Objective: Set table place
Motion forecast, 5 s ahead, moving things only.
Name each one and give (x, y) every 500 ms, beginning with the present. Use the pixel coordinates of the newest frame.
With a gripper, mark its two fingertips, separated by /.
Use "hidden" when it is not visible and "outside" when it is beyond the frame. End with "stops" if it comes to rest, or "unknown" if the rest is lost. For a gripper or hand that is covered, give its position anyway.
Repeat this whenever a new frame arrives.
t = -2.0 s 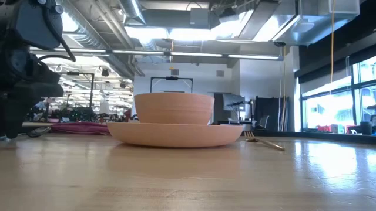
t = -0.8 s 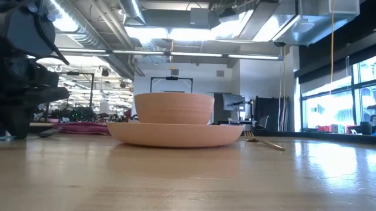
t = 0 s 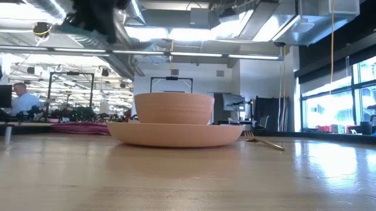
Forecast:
spoon with blue handle: (85, 35) (132, 58) (139, 81) (146, 93) (149, 97) (152, 99) (150, 100) stops
left gripper: (112, 43)/(106, 39) (137, 63)/(135, 60) (143, 87)/(142, 84) (152, 100)/(152, 97) (158, 105)/(158, 102) (165, 107)/(164, 104) (169, 108)/(166, 104) (171, 103)/(170, 98) (182, 59)/(179, 55) outside outside

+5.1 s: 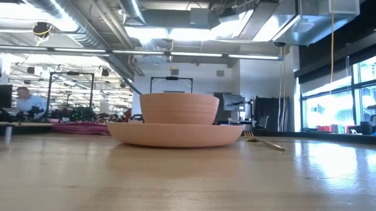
left gripper: outside outside outside outside outside outside (78, 0)/(74, 0) (60, 5)/(56, 2) (54, 5)/(51, 2) stops
right gripper: outside outside outside outside (219, 7)/(221, 4) (261, 16)/(263, 14) (267, 45)/(269, 42) (271, 50)/(273, 47) (282, 43)/(284, 40) (288, 38)/(290, 35) (294, 33)/(296, 30)

